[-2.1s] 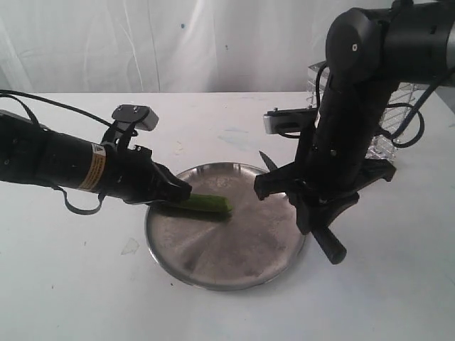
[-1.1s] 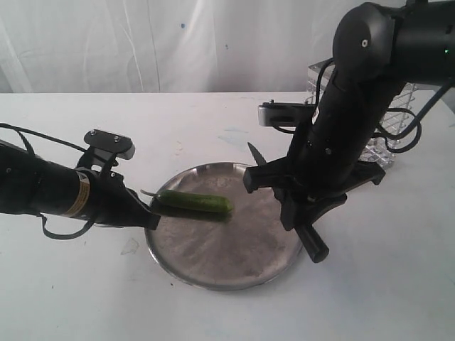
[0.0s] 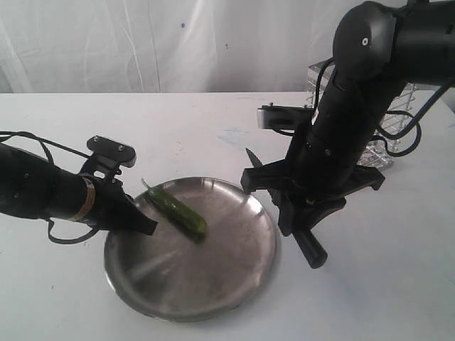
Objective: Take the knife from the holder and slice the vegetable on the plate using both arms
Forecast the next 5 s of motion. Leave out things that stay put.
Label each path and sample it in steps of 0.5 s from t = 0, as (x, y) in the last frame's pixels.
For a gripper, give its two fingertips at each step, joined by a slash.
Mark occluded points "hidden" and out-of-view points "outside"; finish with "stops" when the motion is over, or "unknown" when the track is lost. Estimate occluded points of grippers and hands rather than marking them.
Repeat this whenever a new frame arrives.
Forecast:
black knife: (284, 208) (283, 211) (286, 223) (284, 233) (277, 226) (273, 228) (275, 236) (268, 234) (251, 228) (252, 228) (254, 231)
green cucumber: (177, 211) (155, 213) (156, 211) (156, 211) (156, 211) (156, 211) (156, 211) (149, 214) (131, 220) (142, 239) (141, 259)
round steel plate: (191, 248) (157, 252) stops
left gripper: (152, 234)/(157, 223) (143, 218)/(152, 202) (134, 235)/(171, 181) (107, 238)/(125, 198) (62, 280)/(97, 233) (36, 285)/(97, 251) (65, 251)/(134, 241) (112, 242)/(154, 231) (132, 236)/(156, 226) (155, 243)/(171, 236) (161, 234)/(172, 229)
right gripper: (286, 234)/(304, 227) (286, 237)/(304, 230) (291, 251)/(310, 242) (291, 262)/(308, 254) (283, 256)/(301, 249) (279, 258)/(297, 250) (281, 266)/(299, 259) (274, 264)/(293, 256) (256, 260)/(276, 251) stops

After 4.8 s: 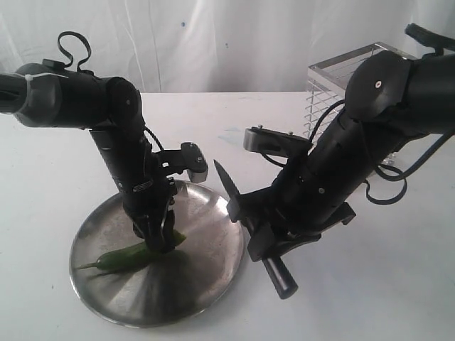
black knife: (253, 229) (255, 234) (237, 268) (211, 283) (198, 294) (200, 297) (200, 304) (198, 308) (197, 308) (194, 308) (192, 307)
green cucumber: (139, 253) (143, 269) stops
left gripper: (158, 251)/(171, 247) (165, 209)/(173, 204) (143, 183)/(154, 176) (158, 186)/(182, 165) (169, 193)/(205, 166) (169, 208)/(204, 184) (171, 214)/(203, 187) (169, 217)/(206, 193) stops
right gripper: (255, 259)/(275, 251) (256, 264)/(276, 257) (237, 302)/(257, 296) (208, 327)/(229, 320) (196, 339)/(217, 333) (195, 338)/(216, 334) (192, 340)/(213, 340) (189, 340)/(210, 340) (188, 340)/(209, 340) (186, 340)/(207, 340) (184, 340)/(205, 340)

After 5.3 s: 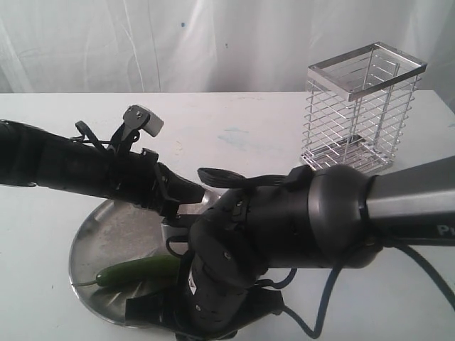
black knife: (191, 307) (191, 307) (188, 310) (170, 299) hidden hidden hidden hidden hidden hidden hidden
green cucumber: (142, 271) (142, 271) (142, 271) (142, 271) (142, 271) (142, 271) (142, 271) (141, 272) (139, 273) (135, 275) (131, 276)
round steel plate: (157, 252) (157, 252) (157, 252) (157, 252) (157, 252) (157, 252) (157, 252) (157, 252) (155, 253) (150, 255) (145, 257)
left gripper: (169, 217)/(203, 194) (168, 217)/(203, 194) (167, 218)/(202, 196) (173, 208)/(196, 190) (179, 199)/(192, 186) (181, 199)/(192, 187) (181, 205)/(191, 193) (180, 220)/(189, 210) (177, 232)/(185, 222) (173, 207)/(180, 196) (169, 175)/(174, 163)
right gripper: (184, 340)/(205, 340) (184, 340)/(205, 340) (181, 340)/(203, 340) (162, 336)/(183, 335) (156, 335)/(177, 334) (167, 339)/(188, 338) (173, 340)/(194, 340) (172, 340)/(193, 340) (171, 340)/(192, 340) (171, 339)/(193, 339) (172, 336)/(194, 336)

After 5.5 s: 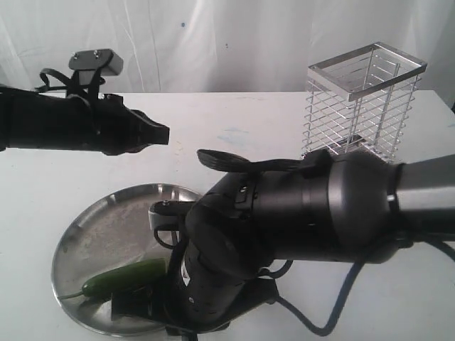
green cucumber: (127, 277) (127, 277) (127, 277) (127, 277) (126, 278) (125, 279) (122, 280) (120, 285) (122, 286) (118, 291) (119, 297)
round steel plate: (140, 259) (140, 259) (140, 259) (140, 259) (140, 259) (139, 259) (135, 260) (131, 263) (132, 264) (128, 267) (126, 269)
left gripper: (165, 143)/(168, 131) (163, 171)/(169, 158) (161, 199)/(170, 186) (159, 227)/(171, 213) (155, 234)/(166, 220) (151, 241)/(161, 227) (141, 251)/(152, 226) (131, 266)/(143, 230) (142, 255)/(153, 221) (139, 254)/(160, 215) (136, 259)/(162, 218)
right gripper: (173, 334)/(195, 332) (169, 336)/(191, 335) (165, 339)/(186, 338) (161, 340)/(182, 340) (160, 340)/(181, 340) (160, 340)/(181, 340) (158, 340)/(179, 340) (158, 340)/(179, 340) (160, 340)/(181, 340) (158, 340)/(180, 340) (163, 340)/(184, 340)

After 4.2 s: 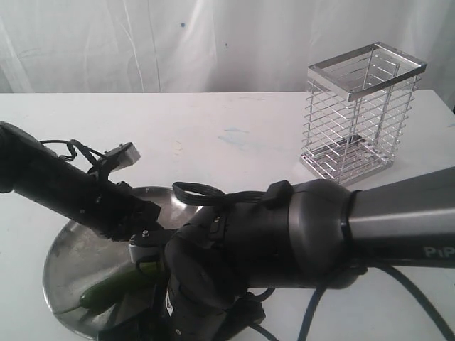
green cucumber: (122, 286) (114, 295) (122, 298) (139, 292) (139, 292) (131, 301) (132, 303) (138, 301) stops
round steel plate: (132, 264) (126, 269) (126, 269) (132, 268) (132, 268) (124, 275) (124, 277) (130, 276) stops
left gripper: (152, 243)/(161, 210) (130, 261)/(160, 218) (141, 257)/(163, 218) (172, 229)/(180, 220) (161, 257)/(174, 233) (159, 272)/(179, 235) (156, 267)/(176, 237) (153, 270)/(171, 248) (157, 264)/(175, 245) (166, 257)/(181, 238) (168, 257)/(183, 236)
right gripper: (160, 340)/(181, 340) (157, 340)/(178, 340) (166, 340)/(188, 340) (176, 340)/(197, 340) stops

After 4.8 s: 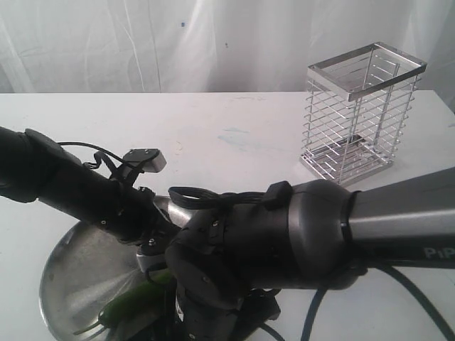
black knife: hidden hidden hidden hidden hidden hidden hidden hidden hidden (196, 281) (187, 285)
green cucumber: (138, 300) (136, 308) (134, 317) (136, 326) (138, 327) (138, 326) (138, 325) (138, 324) (133, 289) (129, 263) (124, 255)
round steel plate: (130, 276) (129, 281) (127, 288) (125, 297) (126, 299) (125, 300) (126, 299) (126, 299) (126, 294) (126, 287) (121, 279)
left gripper: (171, 253)/(185, 233) (165, 264)/(181, 240) (161, 274)/(177, 246) (149, 267)/(169, 242) (115, 291)/(146, 270) (95, 340)/(131, 326) (103, 340)/(137, 317) (110, 340)/(144, 309) (104, 317)/(138, 274) (100, 297)/(131, 247) (127, 236)/(143, 204)
right gripper: (176, 340)/(197, 340) (177, 340)/(198, 340) (178, 340)/(199, 340) (179, 340)/(201, 340) (183, 340)/(204, 340) (189, 340)/(210, 340) (194, 340)/(215, 340) (198, 340)/(220, 340) (210, 332)/(229, 327) (207, 332)/(226, 324) (195, 327)/(214, 320)

